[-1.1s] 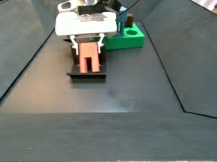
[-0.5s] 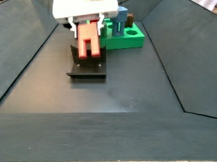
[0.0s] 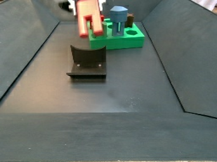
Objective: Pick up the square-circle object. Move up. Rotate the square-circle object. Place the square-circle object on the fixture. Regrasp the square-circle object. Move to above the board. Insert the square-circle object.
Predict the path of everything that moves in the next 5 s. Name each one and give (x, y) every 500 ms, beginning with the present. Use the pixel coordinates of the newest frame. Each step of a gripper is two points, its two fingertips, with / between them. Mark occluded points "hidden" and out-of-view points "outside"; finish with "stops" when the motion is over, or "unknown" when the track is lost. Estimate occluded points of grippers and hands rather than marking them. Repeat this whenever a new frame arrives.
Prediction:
red two-pronged square-circle object: (90, 17) (90, 4) hidden hidden hidden hidden hidden hidden hidden (125, 2) (123, 7)
gripper: (83, 17)/(96, 15) outside outside outside outside outside outside outside outside outside (118, 7)/(125, 6)

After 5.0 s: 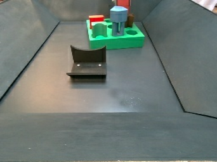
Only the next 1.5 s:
red two-pronged square-circle object: (123, 7) (125, 8) (124, 10) (122, 13)
gripper: (118, 7)/(125, 6) (120, 7)/(127, 6) (120, 7)/(127, 6) (117, 15)/(124, 14)

